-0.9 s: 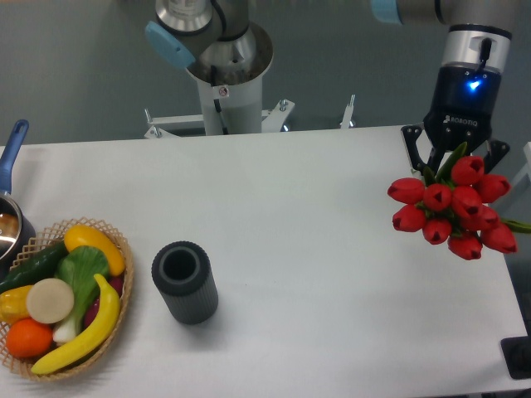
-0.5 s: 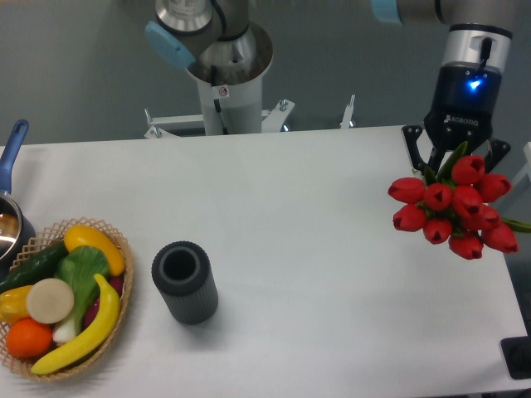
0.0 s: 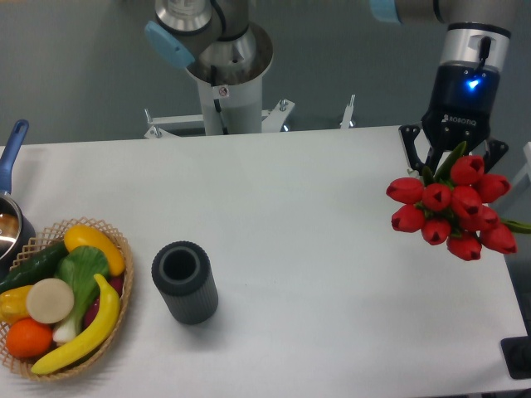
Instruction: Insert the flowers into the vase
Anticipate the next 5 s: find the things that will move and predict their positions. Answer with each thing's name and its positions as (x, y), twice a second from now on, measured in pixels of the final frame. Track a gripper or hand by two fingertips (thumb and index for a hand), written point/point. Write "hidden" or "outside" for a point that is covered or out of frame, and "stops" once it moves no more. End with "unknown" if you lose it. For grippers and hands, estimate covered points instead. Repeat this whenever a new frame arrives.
red tulip bouquet: (452, 205) (407, 224) (292, 235) (196, 232) (154, 200) (146, 186) (148, 194) (151, 207) (156, 218) (163, 234) (171, 247)
gripper: (447, 207)/(424, 203) (408, 224)/(385, 218) (307, 253)/(285, 240) (213, 258)/(195, 241) (170, 228)/(156, 208) (155, 225)/(143, 205) (157, 230)/(145, 211) (158, 243)/(147, 223) (161, 248)/(150, 229) (169, 258)/(158, 239) (177, 269)/(166, 251)

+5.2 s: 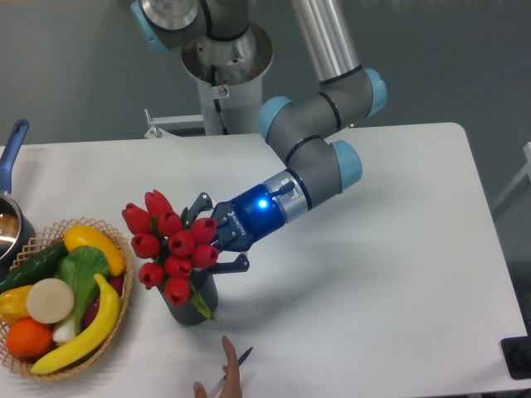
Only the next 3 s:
red tulip bouquet: (173, 251) (177, 251) (180, 250) (186, 249) (211, 241) (222, 235) (222, 235)
dark grey ribbed vase: (185, 283) (185, 283) (185, 283) (192, 281) (212, 275) (218, 272) (218, 272)
thin dark pen: (230, 373) (228, 351) (226, 327) (226, 303) (244, 308) (261, 328) hidden
human hand: (197, 384)/(225, 338) (189, 365)/(226, 319) (183, 344)/(226, 298) (188, 320)/(225, 282) (211, 318)/(246, 289) (235, 336)/(261, 299) outside
gripper: (179, 272)/(168, 253) (189, 282)/(168, 247) (203, 286)/(175, 240) (244, 269)/(209, 231) (355, 224)/(306, 200) (454, 177)/(402, 166) (476, 120)/(423, 110)

